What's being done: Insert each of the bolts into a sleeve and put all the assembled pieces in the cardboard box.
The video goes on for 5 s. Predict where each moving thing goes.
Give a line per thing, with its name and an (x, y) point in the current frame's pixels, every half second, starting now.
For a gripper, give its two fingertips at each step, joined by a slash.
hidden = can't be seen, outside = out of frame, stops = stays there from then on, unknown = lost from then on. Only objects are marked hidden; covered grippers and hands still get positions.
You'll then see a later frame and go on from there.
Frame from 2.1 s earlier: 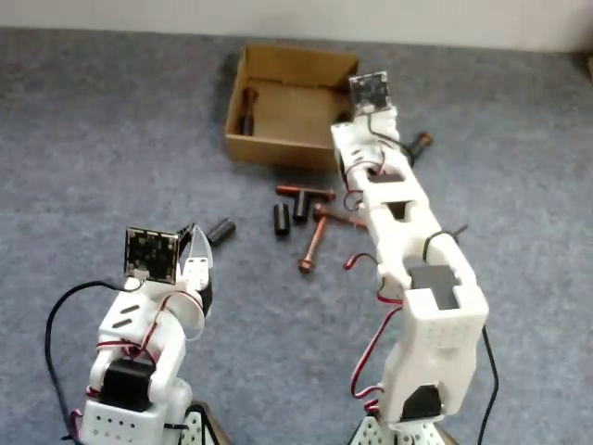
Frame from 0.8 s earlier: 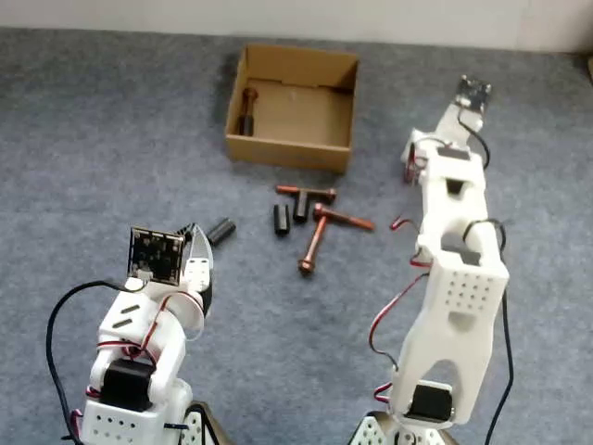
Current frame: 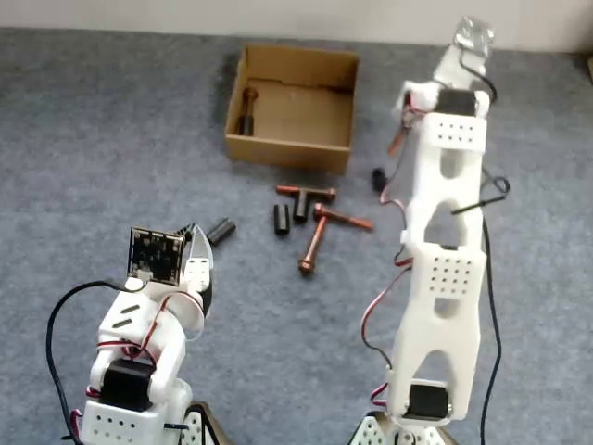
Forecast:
copper bolt: (405, 133) (381, 118) (372, 147) (352, 144) (322, 203) (292, 262) (287, 273) stops
black sleeve: (379, 180) (359, 196) (359, 196) (359, 196) (359, 196) (359, 196) (359, 196) (359, 196) (359, 196) hidden hidden
left gripper: (193, 224)/(196, 224) (193, 224)/(196, 224) (192, 224)/(196, 224) (187, 223)/(191, 223) (180, 222)/(184, 222) (174, 222)/(177, 221) stops
right gripper: (409, 115)/(420, 121) (384, 102)/(395, 107) (369, 127)/(381, 129) (346, 123)/(360, 124) (311, 175)/(328, 172) (277, 227)/(296, 220) (269, 227)/(293, 219) (264, 224)/(287, 216) (258, 224)/(275, 217) (276, 233)/(293, 226) (294, 241)/(312, 234)

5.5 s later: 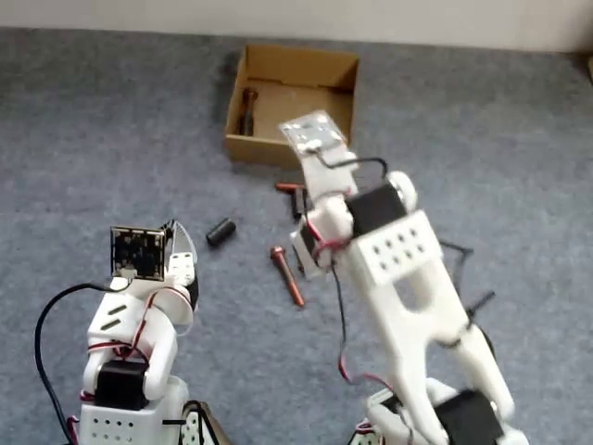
copper bolt: (287, 275) (288, 276) (288, 276) (290, 276) (296, 276) (289, 276) (260, 269) (238, 244) (217, 219) (207, 202) (235, 215)
black sleeve: hidden hidden hidden hidden hidden hidden hidden hidden hidden (260, 276) (241, 288)
copper bolt: hidden hidden (313, 245) (313, 245) (316, 244) (324, 239) stops
left gripper: (172, 221)/(176, 220) (206, 230)/(220, 232) (239, 239)/(263, 245) (256, 253)/(284, 259) (273, 254)/(302, 262) (278, 256)/(305, 262) (261, 253)/(273, 256) (235, 229)/(250, 231) (208, 205)/(226, 205) (193, 188)/(215, 187) (224, 200)/(246, 202)
right gripper: (312, 249)/(330, 243) (351, 243)/(369, 241) (389, 237)/(408, 239) (389, 237)/(408, 239) (389, 237)/(408, 239) (389, 237)/(408, 239) (380, 240)/(399, 241) (335, 253)/(354, 250) (290, 267)/(310, 258) (248, 282)/(269, 268) (229, 297)/(249, 272)

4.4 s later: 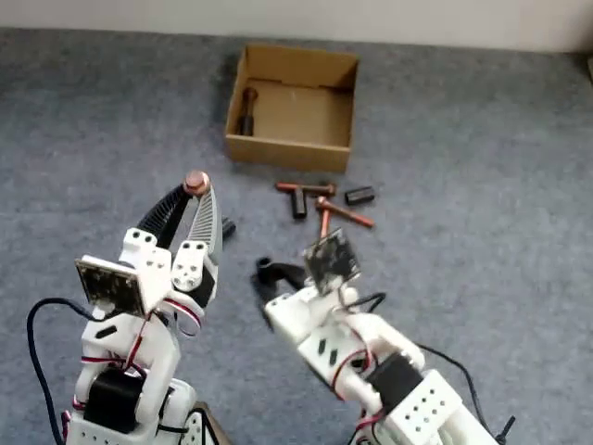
copper bolt: (200, 199) (233, 211) (243, 231) (246, 232) (259, 240) (270, 254) (264, 197) (250, 124) (252, 103) (259, 118) (261, 125)
black sleeve: (266, 272) (238, 293) (255, 270) (256, 270) (262, 257) (269, 258) (264, 200) (251, 128) (253, 106) (259, 120) (261, 126)
left gripper: (186, 186)/(208, 184) (222, 197)/(244, 197) (232, 216)/(255, 221) (234, 217)/(258, 220) (248, 226)/(270, 231) (219, 219)/(260, 233) (170, 208)/(209, 206) (140, 207)/(174, 200) (124, 208)/(157, 197) stops
right gripper: (254, 277)/(274, 265) (225, 302)/(246, 277) (243, 277)/(261, 252) (244, 277)/(263, 252) (254, 266)/(273, 247) (258, 263)/(281, 242) (250, 200)/(278, 190) (237, 128)/(263, 121) (239, 101)/(264, 97) (246, 108)/(271, 105) (257, 122)/(282, 116)

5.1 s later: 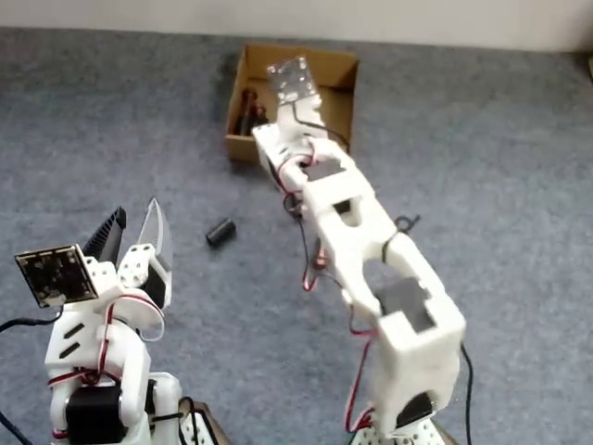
right gripper: (259, 125)/(285, 119) (283, 169)/(309, 161) (292, 208)/(316, 200) (289, 211)/(313, 204) (291, 218)/(314, 213) (288, 244)/(307, 241) (280, 270)/(298, 267) (286, 281)/(304, 278) (291, 280)/(308, 275) (308, 259)/(326, 254) (325, 238)/(344, 233)

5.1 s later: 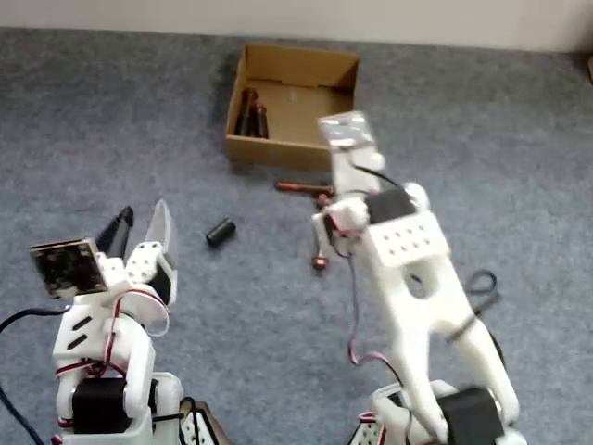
black sleeve: hidden (408, 218) (446, 213) stops
copper bolt: (322, 240) (322, 240) (322, 240) (322, 240) (315, 239) (298, 254) (265, 278) (248, 287) (249, 285) (259, 265) (264, 254)
left gripper: (129, 207)/(162, 199) (187, 210)/(222, 212) (252, 218)/(289, 228) (295, 234)/(322, 246) (297, 244)/(313, 254) (279, 248)/(287, 262) (239, 243)/(244, 267) (226, 254)/(232, 284) (222, 270)/(234, 295) (211, 242)/(228, 262) (221, 227)/(246, 240)
right gripper: (328, 234)/(347, 229) (394, 223)/(415, 225) (432, 214)/(454, 222) stops

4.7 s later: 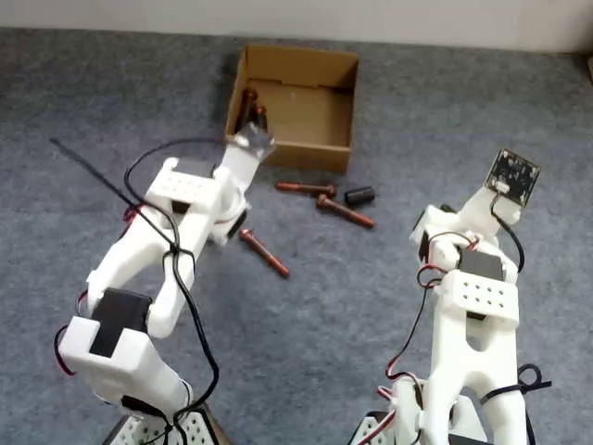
black sleeve: (446, 213) (446, 213) (446, 213) (446, 213) (446, 213) (446, 213) (446, 213) (429, 210) (375, 222) (306, 253) (261, 287)
copper bolt: (264, 253) (264, 254) (266, 252) (268, 250) (267, 250) (261, 252) (252, 250) (251, 230) hidden (235, 200) (233, 219)
left gripper: (209, 223)/(228, 242) (228, 230)/(258, 238) (236, 233)/(266, 241) (244, 236)/(275, 244) (246, 238)/(275, 245) (245, 236)/(267, 241) (247, 234)/(261, 236) (247, 210)/(262, 212) (229, 201)/(247, 205) (221, 193)/(243, 194) (216, 210)/(240, 210)
right gripper: (432, 214)/(454, 222) (432, 214)/(454, 222) (432, 214)/(454, 222) (432, 214)/(454, 222) (432, 214)/(454, 222) (432, 214)/(454, 222) (432, 214)/(454, 222) (415, 211)/(438, 217) (360, 225)/(385, 228) (293, 258)/(317, 252) (250, 292)/(271, 276)

